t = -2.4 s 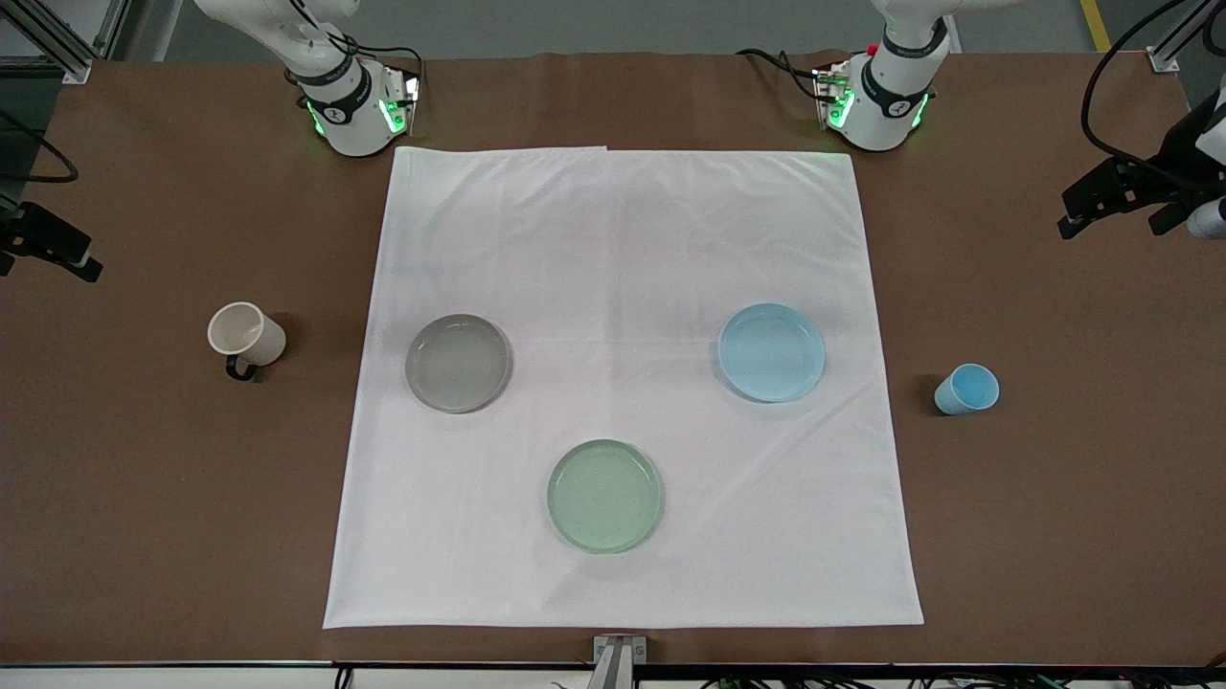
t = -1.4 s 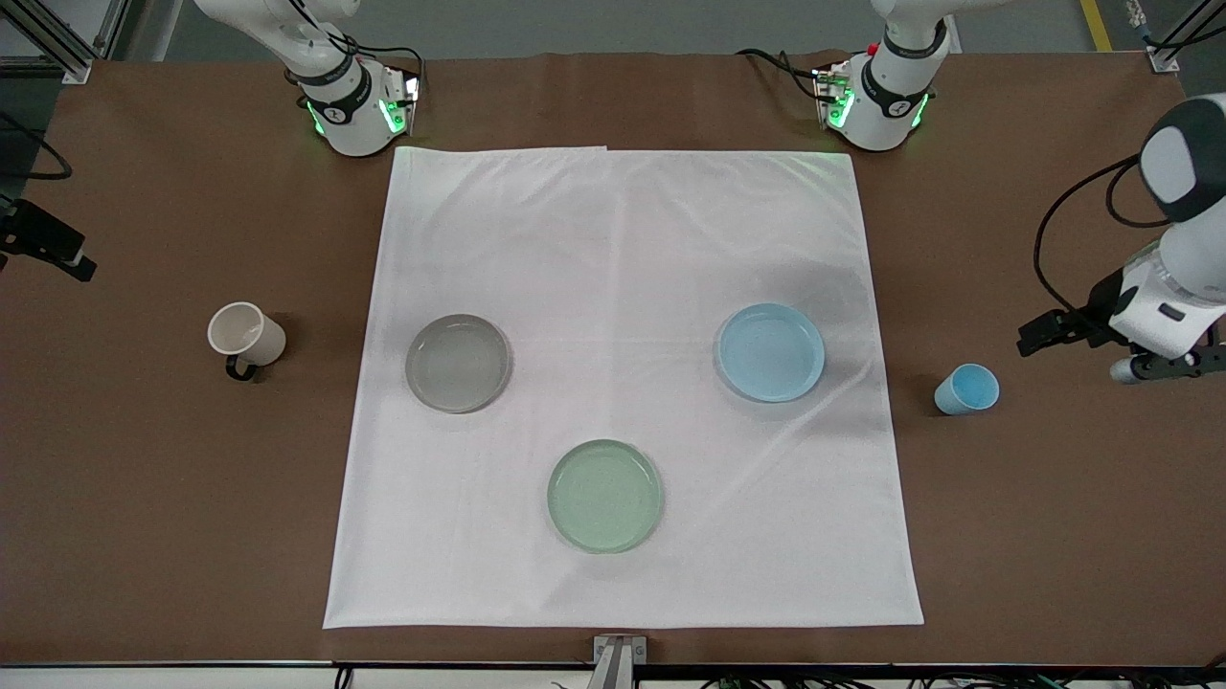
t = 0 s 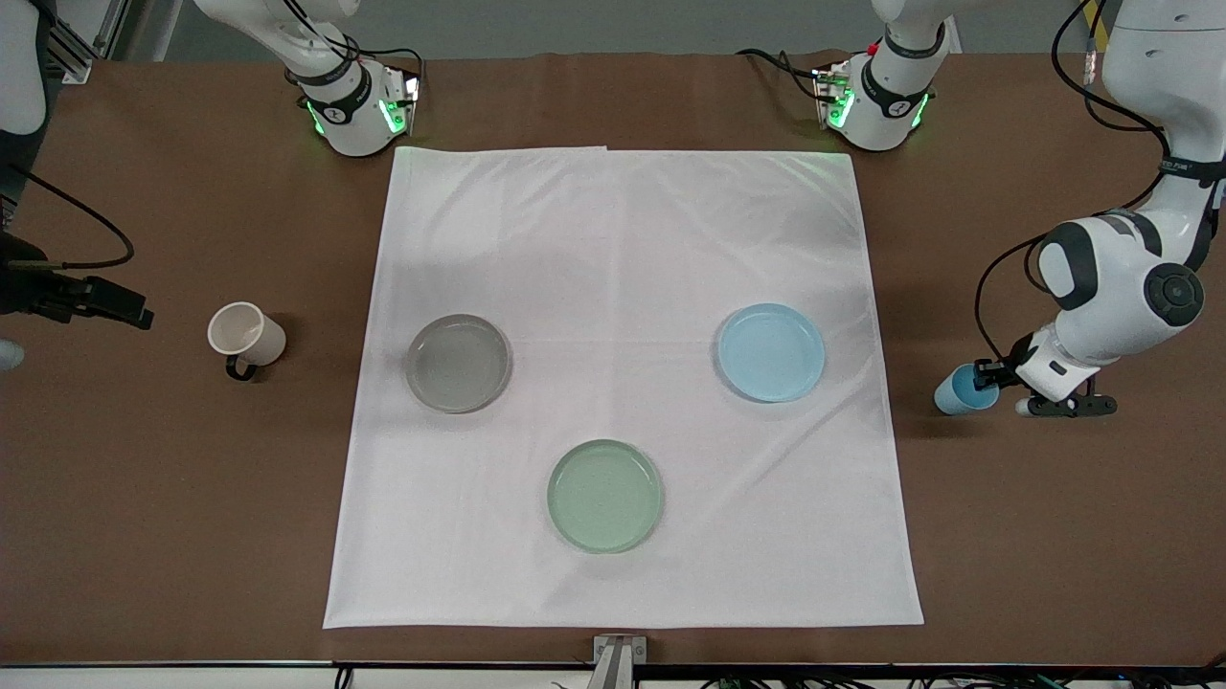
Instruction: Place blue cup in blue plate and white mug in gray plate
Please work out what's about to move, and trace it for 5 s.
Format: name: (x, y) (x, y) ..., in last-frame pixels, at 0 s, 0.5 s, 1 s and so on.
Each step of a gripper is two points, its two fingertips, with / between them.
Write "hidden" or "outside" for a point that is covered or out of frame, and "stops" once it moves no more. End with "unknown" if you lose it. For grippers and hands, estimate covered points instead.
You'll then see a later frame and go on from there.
blue cup: (965, 389) (915, 384) (835, 365) (793, 354) (781, 352) stops
white mug with black handle: (245, 339) (245, 339) (245, 339) (245, 339) (245, 339) (245, 339) (244, 339) (243, 339) (246, 339) (298, 335) (371, 332)
robot's left gripper: (976, 387)/(994, 387) (948, 392)/(950, 392) (848, 371)/(850, 371) (789, 344)/(793, 343) (781, 352)/(812, 345) (890, 391)/(946, 370) (1054, 359)/(1123, 342) (1078, 282)/(1162, 271) (1070, 253)/(1155, 246) (1057, 250)/(1140, 244) (1059, 250)/(1142, 244)
robot's right gripper: (74, 316)/(147, 321) (113, 321)/(180, 326) (163, 364)/(219, 365) (187, 376)/(237, 378) (196, 372)/(237, 373) (213, 365)/(245, 366) (225, 363)/(244, 363) (231, 364)/(241, 364) (236, 369)/(247, 368) (279, 368)/(290, 368) (380, 350)/(391, 350)

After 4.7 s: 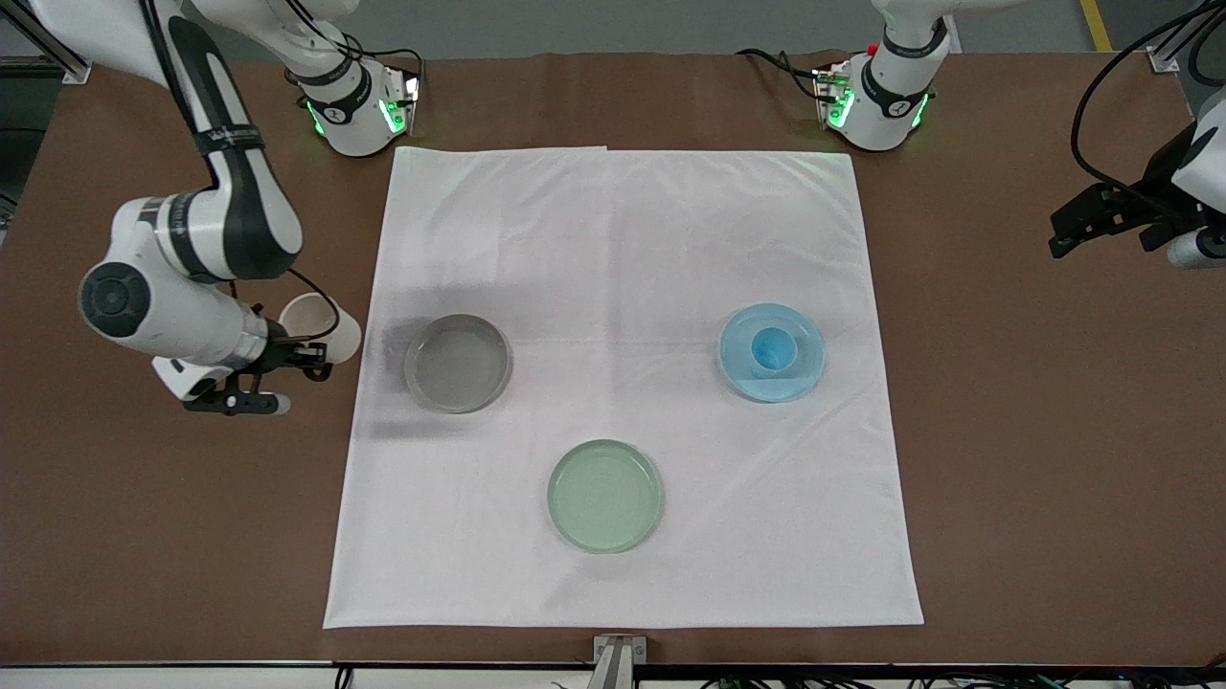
white mug with black handle: (320, 333) (393, 332) (441, 333) (448, 339) (451, 345) stops
robot's right gripper: (312, 362)/(323, 363) (392, 352)/(404, 352) (435, 359)/(446, 360) (437, 367)/(448, 368) (440, 370)/(450, 372) (443, 379)/(453, 380) (429, 381)/(460, 385) (341, 337)/(398, 347) (184, 284)/(246, 290) (127, 295)/(191, 300) (47, 297)/(122, 302)

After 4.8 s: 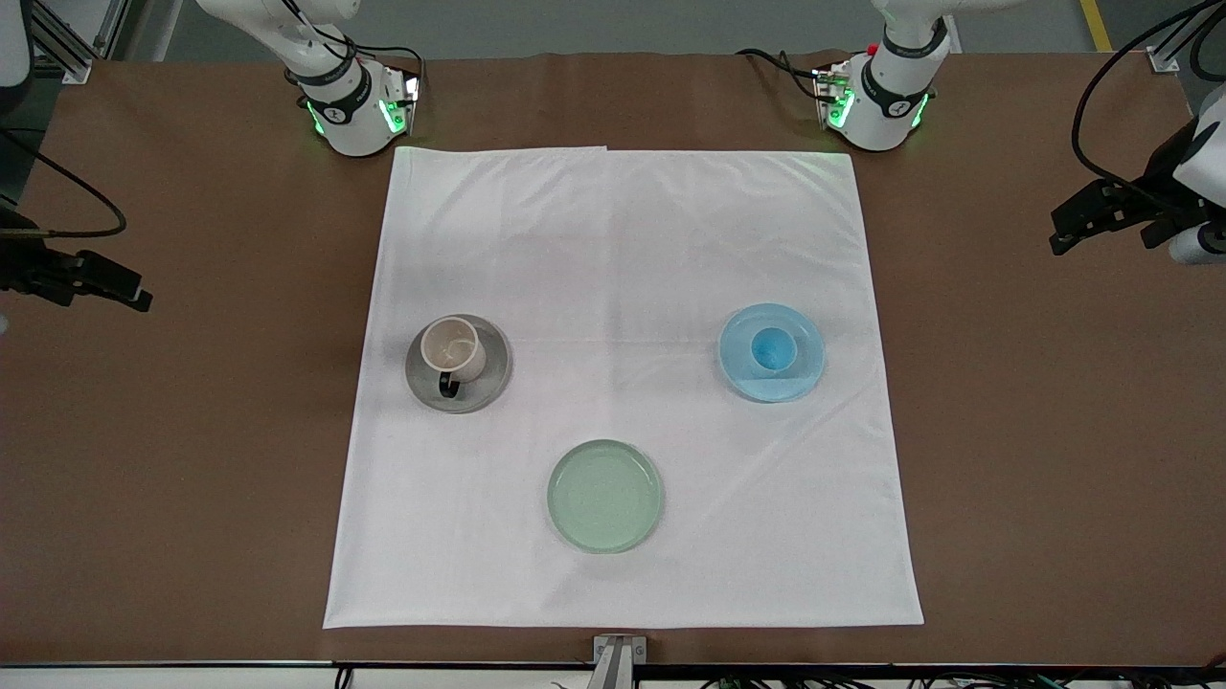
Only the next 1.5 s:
robot's right gripper: (73, 299)/(145, 304) (39, 297)/(115, 302) (25, 296)/(103, 301) (24, 296)/(102, 301)

